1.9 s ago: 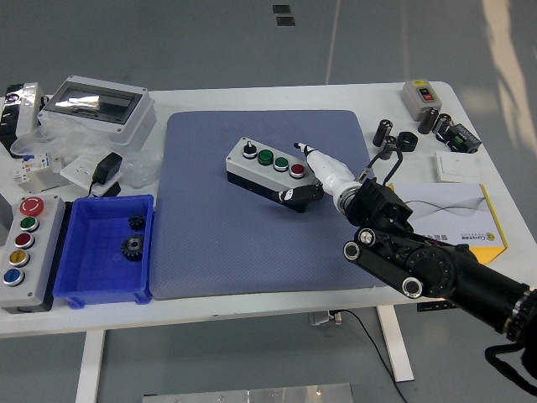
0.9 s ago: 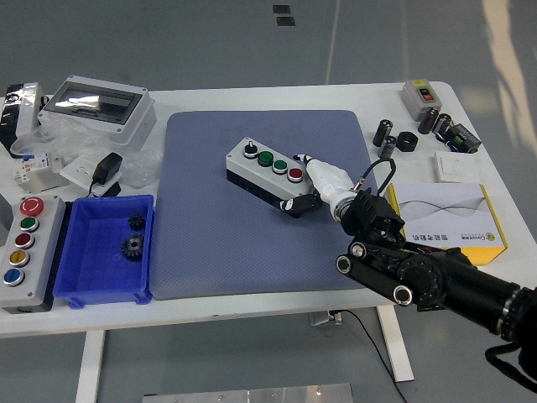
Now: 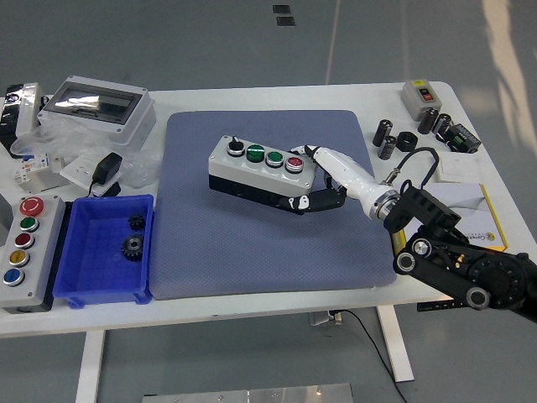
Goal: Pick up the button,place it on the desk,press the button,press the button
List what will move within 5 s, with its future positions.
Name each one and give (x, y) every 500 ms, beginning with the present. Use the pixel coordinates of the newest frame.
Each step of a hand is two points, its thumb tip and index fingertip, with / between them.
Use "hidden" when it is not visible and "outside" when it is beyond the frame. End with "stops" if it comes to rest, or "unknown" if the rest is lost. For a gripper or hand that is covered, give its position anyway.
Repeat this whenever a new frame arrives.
grey push-button control box with selector switch: (262, 174) (276, 221) (280, 220) (285, 219) (288, 217) (289, 215) (298, 212) stops
white and black robot hand: (281, 202)/(289, 152) (301, 245)/(294, 195) (303, 245)/(298, 195) (309, 242)/(302, 192) (314, 237)/(301, 189) (313, 228)/(300, 183) (324, 213)/(310, 171) (353, 170)/(337, 133) (324, 177)/(305, 147) (326, 197)/(308, 179) (321, 206)/(304, 194)

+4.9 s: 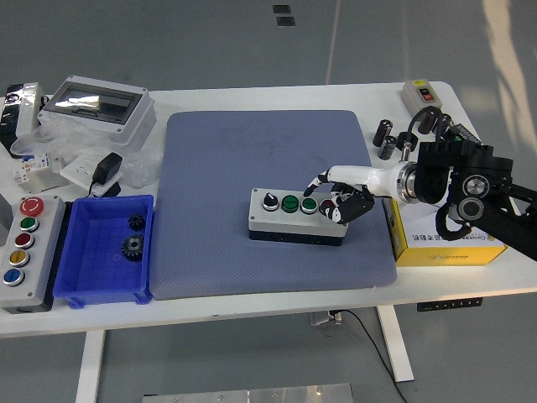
white and black robot hand: (321, 207)/(305, 195) (321, 200)/(304, 192) (329, 180)/(310, 173) (397, 122)/(388, 107) (483, 99)/(492, 80) (517, 95)/(525, 81) (523, 100)/(513, 91) (517, 104)/(504, 96) (525, 106)/(511, 99) (535, 103)/(527, 97) (535, 109)/(530, 102)

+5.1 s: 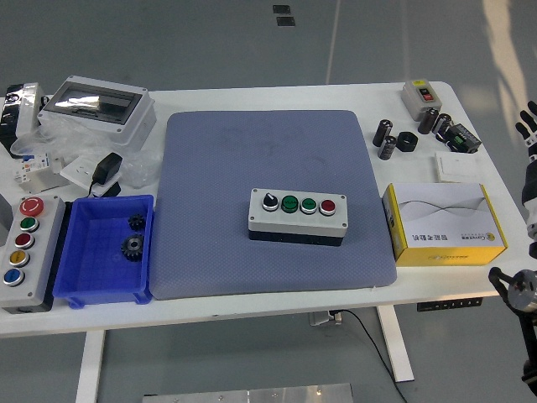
grey push-button control box with selector switch: (298, 217) (298, 217) (298, 217) (298, 217) (297, 207) (290, 184) (283, 171) stops
white and black robot hand: (535, 111)/(530, 103) (535, 111)/(532, 104) (535, 111)/(531, 104) (535, 108)/(530, 101) (535, 104)/(531, 96) (525, 99)/(521, 91) (445, 104)/(454, 95) (332, 127)/(356, 103) (304, 150)/(331, 95) (283, 175)/(305, 119) (277, 190)/(299, 139)
human hand on the left: outside outside outside outside (234, 70)/(235, 97) (236, 112)/(224, 141) (172, 30)/(167, 44) (111, 4)/(105, 11) outside outside outside

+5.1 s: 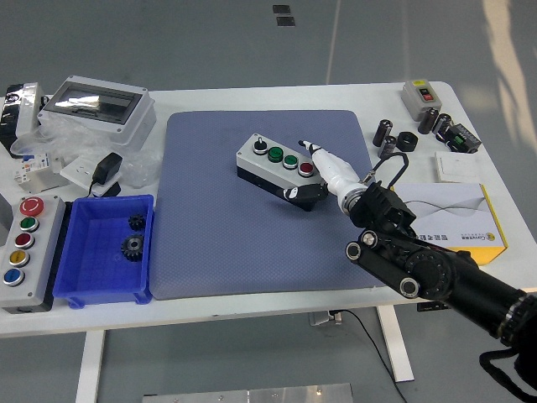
grey push-button control box with selector switch: (283, 171) (283, 172) (282, 174) (271, 179) (269, 207) (274, 223) (282, 226) (285, 223) stops
white and black robot hand: (277, 193)/(299, 142) (280, 198)/(302, 148) (282, 198)/(302, 155) (281, 205)/(290, 156) (284, 231)/(283, 178) (289, 242)/(282, 191) (295, 237)/(282, 190) (303, 212)/(285, 187) (310, 194)/(293, 166) (327, 176)/(307, 153) (325, 201)/(305, 191)

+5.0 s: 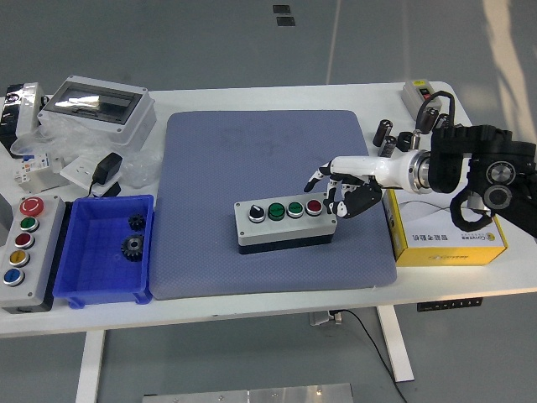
white and black robot hand: (325, 201)/(305, 191) (316, 211)/(296, 204) (313, 210)/(296, 204) (321, 181)/(300, 175) (397, 102)/(387, 83) (483, 111)/(487, 98) (496, 109)/(487, 103) (456, 108)/(428, 109) (398, 110)/(368, 113) (409, 114)/(375, 119) (443, 108)/(408, 113)

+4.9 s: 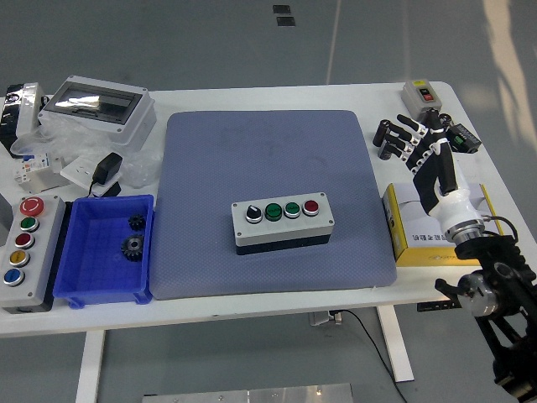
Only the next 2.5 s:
white and black robot hand: (432, 111)/(398, 117) (485, 97)/(450, 97) (481, 99)/(448, 101) (473, 98)/(443, 100) (467, 100)/(439, 102) (480, 98)/(454, 100)

